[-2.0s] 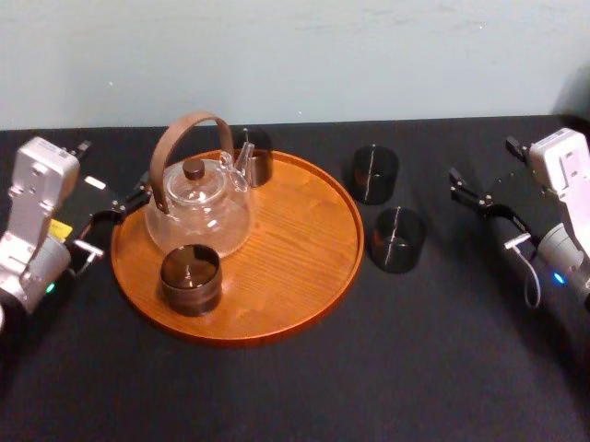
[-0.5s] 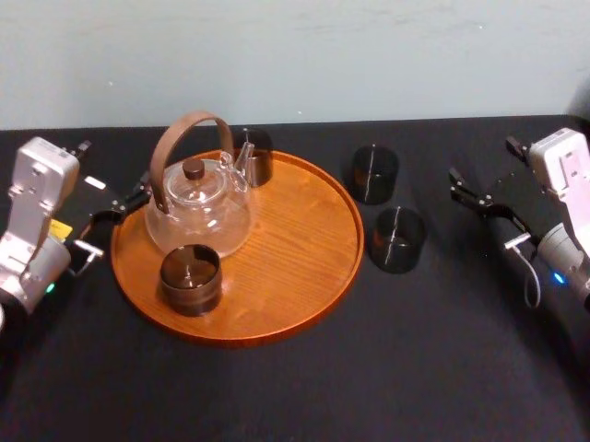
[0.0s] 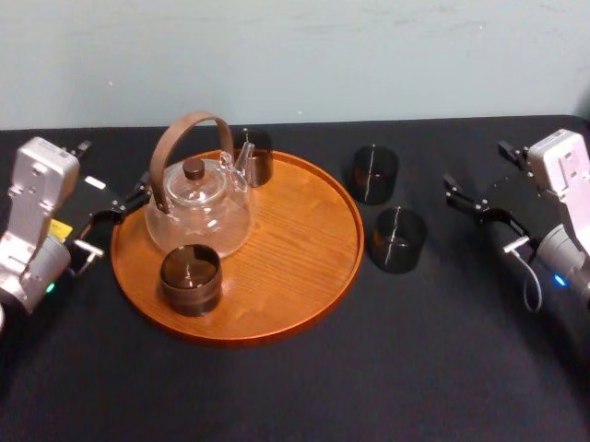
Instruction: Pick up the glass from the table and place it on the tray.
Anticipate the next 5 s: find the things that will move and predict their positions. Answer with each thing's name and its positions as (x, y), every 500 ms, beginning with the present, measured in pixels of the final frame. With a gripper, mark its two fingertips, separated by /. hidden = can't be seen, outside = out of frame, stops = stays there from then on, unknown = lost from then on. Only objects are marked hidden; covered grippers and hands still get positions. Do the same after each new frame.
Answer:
robot's right gripper: (449, 181)/(500, 153) (442, 206)/(488, 175) (436, 242)/(477, 206) (419, 260)/(457, 225) (405, 261)/(443, 228) (396, 261)/(433, 230) (390, 261)/(426, 230) (385, 254)/(422, 225) (378, 245)/(415, 217) stops

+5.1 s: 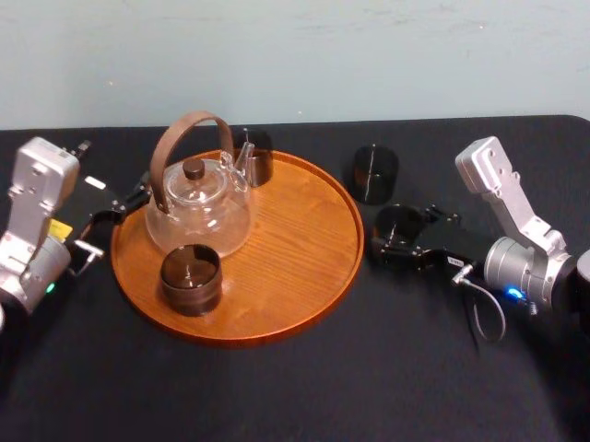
smoky gray glass: (398, 237) (404, 230) (397, 218) (372, 209) (349, 200) (326, 191) (311, 185) (303, 189) (304, 195) (305, 199) (305, 201)
robot's right gripper: (378, 244)/(410, 218) (384, 238)/(417, 210) (379, 229)/(410, 197) (342, 222)/(372, 188) (318, 211)/(348, 178) (301, 200)/(332, 169) (289, 194)/(320, 164) (280, 198)/(311, 169) (283, 205)/(313, 177) (284, 208)/(314, 180) (284, 210)/(314, 181)

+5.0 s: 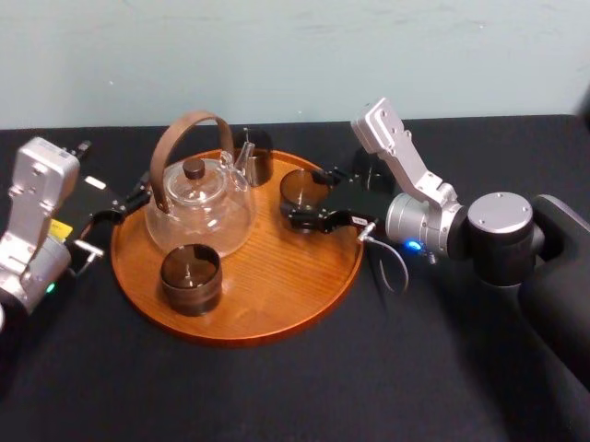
robot's right gripper: (284, 210)/(314, 181) (284, 210)/(314, 181) (284, 204)/(314, 176) (286, 210)/(316, 181) (288, 214)/(318, 187) (288, 217)/(318, 189) (288, 218)/(319, 189) (287, 219)/(320, 188) (294, 223)/(327, 191) (325, 234)/(358, 203) (364, 229)/(398, 199)

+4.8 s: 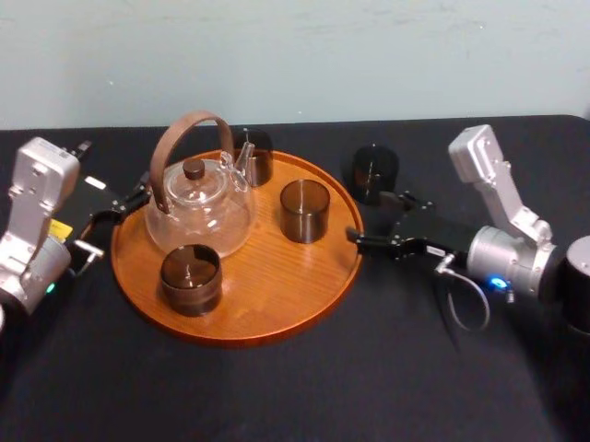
robot's right gripper: (349, 234)/(382, 203) (377, 217)/(412, 190) (379, 203)/(415, 180) (369, 194)/(404, 172) (362, 187)/(397, 166) (358, 183)/(393, 163) (362, 181)/(397, 161) (360, 178)/(396, 159) (354, 176)/(390, 158) (348, 173)/(383, 155) (348, 173)/(382, 155)

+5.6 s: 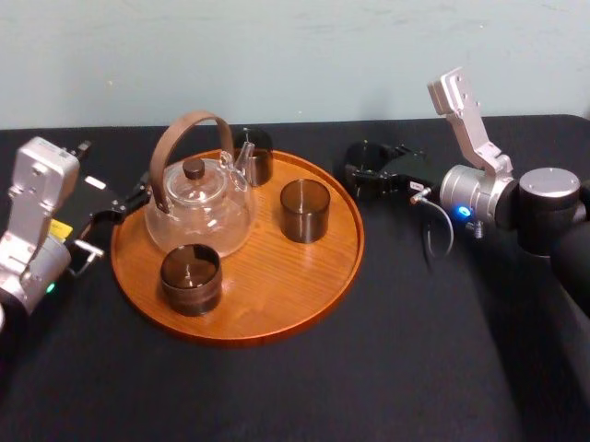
smoky gray glass: (367, 171) (372, 170) (369, 193) (366, 216) (363, 239) (326, 247) (297, 246) (284, 246) (283, 251) (284, 256) (284, 258)
robot's right gripper: (349, 173)/(381, 156) (357, 171)/(389, 154) (381, 197)/(412, 174) (380, 227)/(408, 197) (349, 251)/(373, 214) (307, 262)/(330, 223) (280, 259)/(303, 220) (268, 260)/(291, 223) (268, 263)/(292, 228) (269, 268)/(292, 233) (270, 271)/(293, 235)

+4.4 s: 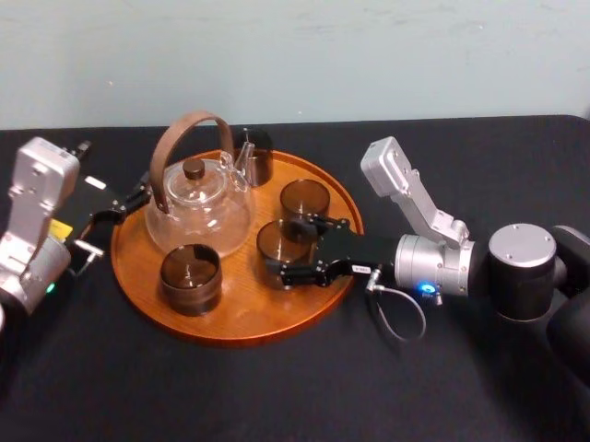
robot's right gripper: (268, 267)/(292, 232) (269, 270)/(292, 235) (269, 270)/(293, 235) (269, 272)/(294, 233) (285, 273)/(310, 234) (331, 273)/(357, 236) (386, 222)/(419, 192) (419, 165)/(459, 146) (420, 160)/(462, 146) (420, 160)/(462, 146) unknown

